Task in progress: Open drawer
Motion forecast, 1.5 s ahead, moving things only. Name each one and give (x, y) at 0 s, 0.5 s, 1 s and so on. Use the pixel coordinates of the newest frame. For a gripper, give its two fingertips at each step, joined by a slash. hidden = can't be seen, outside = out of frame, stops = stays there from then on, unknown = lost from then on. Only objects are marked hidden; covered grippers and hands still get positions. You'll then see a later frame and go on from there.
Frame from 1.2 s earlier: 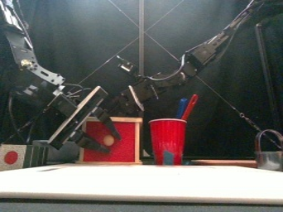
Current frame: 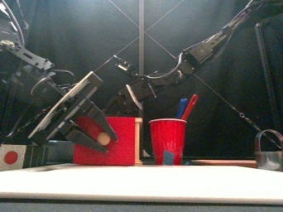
robot's left gripper: (101, 150)/(117, 131) (99, 150)/(117, 129) (95, 155)/(113, 134) (97, 157)/(116, 136)

